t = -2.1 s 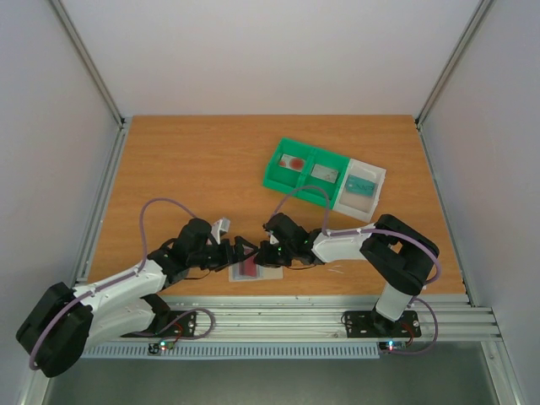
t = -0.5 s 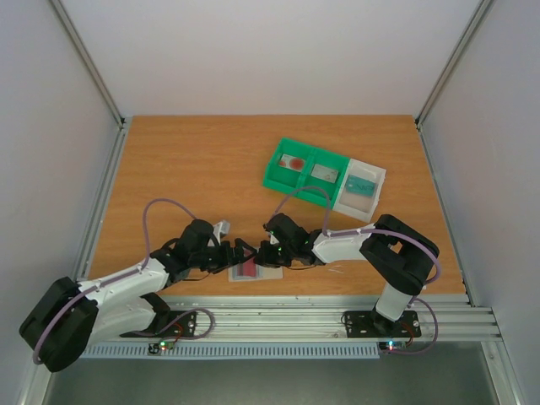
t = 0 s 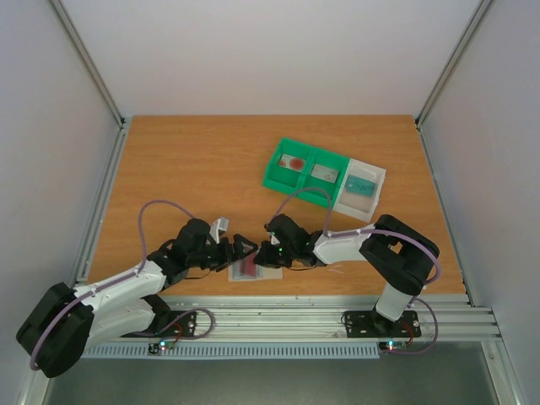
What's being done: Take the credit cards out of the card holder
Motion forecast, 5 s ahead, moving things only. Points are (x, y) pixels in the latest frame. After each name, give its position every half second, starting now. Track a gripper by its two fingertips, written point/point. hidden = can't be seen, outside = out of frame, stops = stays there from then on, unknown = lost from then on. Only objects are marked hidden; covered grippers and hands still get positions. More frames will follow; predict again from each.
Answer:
white card with red circles: (248, 263) (249, 262) (253, 262) (258, 262) stops
robot's left gripper: (240, 258)/(257, 249) (245, 255)/(261, 246) (250, 257)/(265, 247) (253, 258)/(268, 248) (255, 256)/(269, 247) (246, 259)/(259, 254) (246, 259)/(256, 255) (252, 258)/(259, 254) stops
robot's right gripper: (254, 263)/(255, 263) (253, 262)/(255, 262) (259, 262)/(261, 261) (272, 256)/(275, 254) (278, 255)/(281, 254) (274, 258)/(277, 257) (269, 259)/(271, 258) (269, 261)/(271, 260) stops

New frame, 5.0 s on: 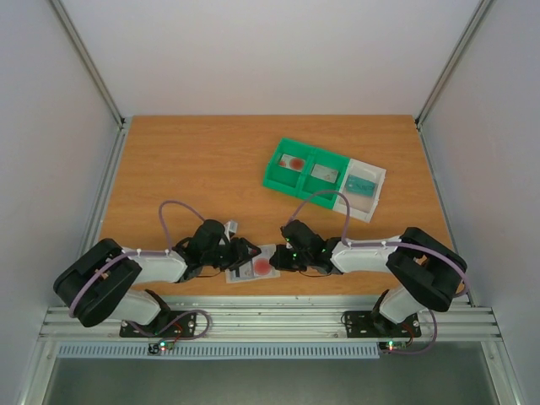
white card with red circles: (262, 262) (259, 262) (257, 262) (250, 257) (243, 253) (241, 249) (243, 247) (245, 244) (248, 253) (251, 266) (253, 272)
robot's left gripper: (252, 258)/(260, 253) (251, 259)/(256, 256) (249, 259)/(249, 259) (243, 259)/(243, 259) (235, 252)/(235, 252) (236, 245)/(236, 245) (236, 245)/(236, 245) (237, 241)/(237, 241) (226, 246)/(235, 243) (223, 260)/(232, 263) (232, 265)/(237, 267)
robot's right gripper: (271, 263)/(272, 263) (268, 263)/(269, 262) (269, 263)/(270, 262) (269, 262)/(270, 262) (265, 261)/(270, 259) (248, 260)/(253, 258) (248, 260)/(251, 260) (249, 255)/(250, 255) (254, 265)/(254, 264) (261, 278)/(261, 278) (264, 282)/(264, 282)

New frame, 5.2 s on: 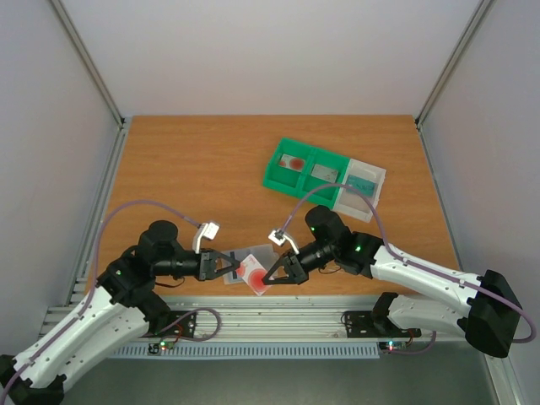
white card with red circles: (255, 275) (259, 267) (257, 245) (252, 230) (253, 224) (256, 220) (272, 191) (290, 169) (295, 166) stops
robot's left gripper: (238, 266)/(239, 266) (242, 262)/(242, 262) (240, 242)/(240, 242) (233, 229)/(233, 229) (231, 225)/(231, 225) (219, 232)/(230, 227) (204, 243)/(225, 239) (198, 249)/(223, 247) (198, 253)/(224, 250) stops
robot's right gripper: (265, 283)/(265, 283) (265, 278)/(265, 270) (260, 258)/(265, 251) (257, 240)/(261, 238) (256, 239)/(257, 238) (261, 234)/(261, 234) (275, 202)/(275, 202) (291, 179)/(291, 179) (295, 170)/(295, 170) (290, 163)/(290, 163) (288, 159)/(289, 160)

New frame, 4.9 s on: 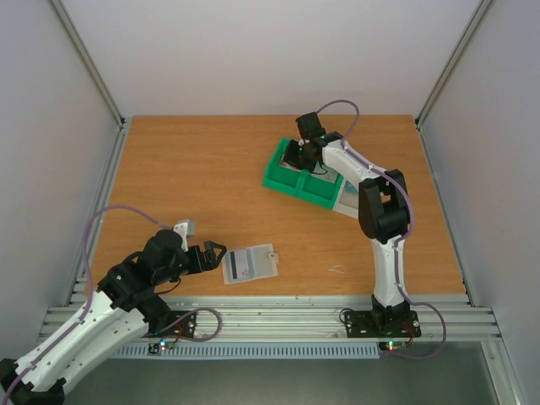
translucent card holder: (250, 264) (250, 264) (250, 264) (250, 264) (250, 264) (250, 264) (254, 266) (260, 269) (265, 271) stops
robot's left gripper: (200, 256)/(225, 252) (200, 256)/(225, 252) (201, 257)/(226, 253) (203, 259)/(228, 255) (206, 261)/(232, 258) (211, 260)/(238, 256) (225, 253)/(250, 250) (238, 254)/(258, 250) (238, 264)/(255, 256) (233, 264)/(250, 257) (236, 267)/(252, 260)
robot's right gripper: (288, 161)/(288, 161) (288, 160)/(290, 161) (289, 162)/(297, 162) (293, 159)/(303, 159) (298, 184)/(308, 183) (298, 225)/(307, 223) (300, 239)/(308, 236) (293, 252)/(301, 249) (271, 267)/(278, 263) (265, 272)/(270, 269) (265, 272)/(269, 270)

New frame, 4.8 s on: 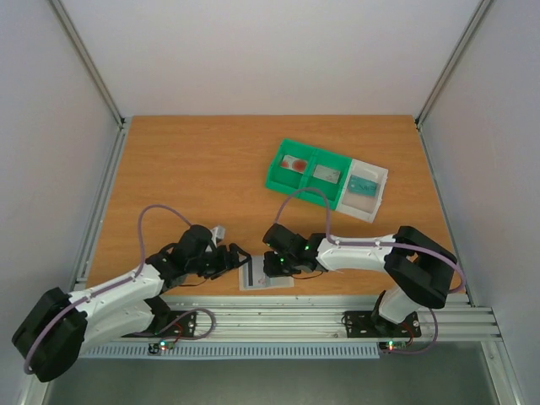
robot's left gripper: (234, 267)/(250, 259) (238, 266)/(254, 259) (238, 268)/(254, 261) (238, 268)/(254, 261) (240, 268)/(256, 261) (240, 265)/(255, 257) stops

